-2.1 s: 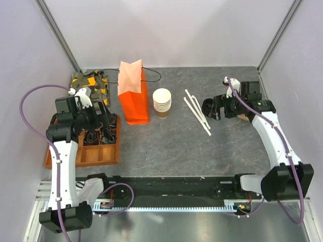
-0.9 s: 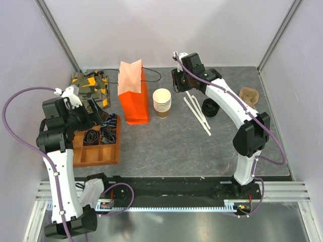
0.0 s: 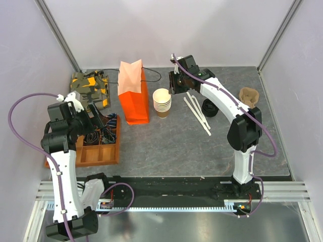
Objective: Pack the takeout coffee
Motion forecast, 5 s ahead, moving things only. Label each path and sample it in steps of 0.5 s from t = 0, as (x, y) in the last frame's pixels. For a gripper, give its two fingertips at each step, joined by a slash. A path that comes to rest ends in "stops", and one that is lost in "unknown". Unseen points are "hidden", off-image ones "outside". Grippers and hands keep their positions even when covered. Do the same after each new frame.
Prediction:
brown paper cup: (162, 99) (162, 99) (162, 98) (162, 97) (172, 105) (181, 120) (177, 137) (176, 144) stops
robot's left gripper: (92, 125)/(107, 119) (91, 125)/(106, 119) (92, 126)/(106, 119) (92, 126)/(106, 119) (92, 125)/(107, 118) (104, 120)/(118, 120) (126, 139)/(131, 137) (127, 141)/(132, 138) (126, 138)/(131, 133) (125, 133)/(130, 131) (128, 131)/(133, 131)
robot's right gripper: (170, 93)/(174, 92) (171, 94)/(171, 94) (170, 94)/(170, 94) (171, 91)/(171, 91) (180, 79)/(180, 79) (189, 112)/(189, 112) (183, 134)/(183, 134) (183, 137)/(183, 137) (179, 141)/(188, 136) (191, 97)/(204, 92) (206, 110)/(215, 104)

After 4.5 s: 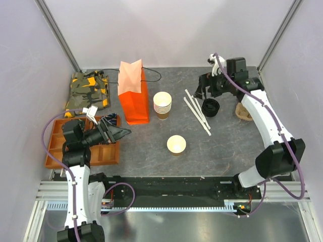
black cup lid: (210, 106) (210, 106) (210, 106) (210, 106) (211, 105) (212, 102) (213, 103) (212, 101) (209, 95) (200, 115) (193, 132)
robot's left gripper: (125, 132)/(130, 130) (128, 131)/(133, 131) (130, 132)/(136, 132) (131, 131)/(137, 132) (130, 131)/(137, 131) (131, 130)/(136, 131) (131, 130)/(136, 131) (131, 131)/(137, 131) (131, 123)/(137, 130) (150, 119)/(155, 135) (178, 130)/(180, 138)
robot's right gripper: (194, 96)/(207, 91) (206, 110)/(215, 104) (206, 114)/(213, 108) (205, 114)/(210, 109) (207, 111)/(208, 110) (208, 105)/(208, 105) (208, 106)/(208, 106) (208, 107)/(208, 107) (203, 101)/(203, 101) (193, 124)/(193, 124) (194, 131)/(194, 131)

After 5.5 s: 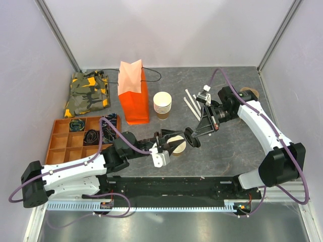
black cup lid: (192, 138) (192, 138) (191, 139) (189, 141) (185, 146) (185, 150) (176, 148) (177, 145) stops
robot's left gripper: (184, 132)/(185, 139) (185, 132)/(186, 137) (185, 132)/(185, 136) (185, 134)/(185, 134) (181, 138)/(181, 138) (184, 140)/(184, 140) (174, 141)/(174, 141) (174, 134)/(174, 134) (177, 137)/(177, 137) stops
robot's right gripper: (192, 135)/(192, 135) (191, 136)/(191, 136) (191, 137)/(191, 137) (190, 137)/(190, 137) (192, 130)/(190, 133) (203, 114)/(215, 111) (219, 118)/(235, 116) (218, 114)/(229, 115) (214, 118)/(222, 119) stops

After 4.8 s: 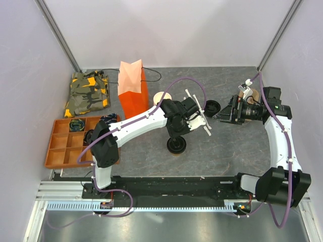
robot's left gripper: (175, 138)/(175, 138) (174, 138)/(174, 138) (174, 137)/(174, 137) (175, 137)/(175, 137) (177, 128)/(181, 138) (165, 107)/(174, 122) (152, 123)/(160, 133) (162, 148)/(165, 149) (171, 148)/(171, 148) (175, 145)/(175, 145) (175, 146)/(175, 146)
robot's right gripper: (213, 117)/(220, 119) (213, 117)/(220, 119) (213, 117)/(219, 120) (213, 118)/(219, 121) (213, 118)/(218, 121) (205, 124)/(211, 121) (199, 127)/(204, 120) (188, 140)/(192, 137) (185, 140)/(187, 139) (185, 140)/(186, 140) (184, 141)/(185, 141)

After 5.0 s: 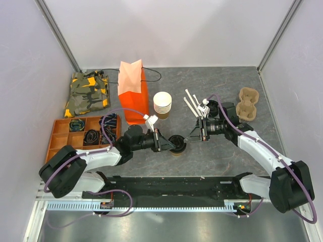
robot's right gripper: (184, 141)/(185, 141) (183, 142)/(185, 142) (182, 144)/(183, 144) (182, 147)/(182, 147) (182, 147)/(182, 147) (182, 128)/(183, 128) (184, 138)/(185, 138) (183, 135)/(184, 134) (184, 138)/(184, 138) (182, 137)/(182, 136) (183, 140)/(184, 139)

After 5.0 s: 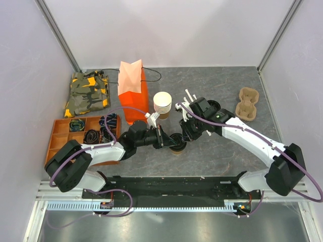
robot's left gripper: (176, 143)/(176, 143) (176, 143)/(176, 143) (176, 143)/(176, 143) (176, 142)/(176, 142) (170, 133)/(170, 133) (167, 142)/(168, 143) (168, 140)/(169, 141) (168, 134)/(168, 134) (172, 139)/(172, 139) stops
robot's right gripper: (183, 140)/(184, 139) (182, 136)/(184, 135) (182, 140)/(182, 140) (181, 140)/(183, 139) (176, 137)/(178, 135) (175, 141)/(176, 141) stops

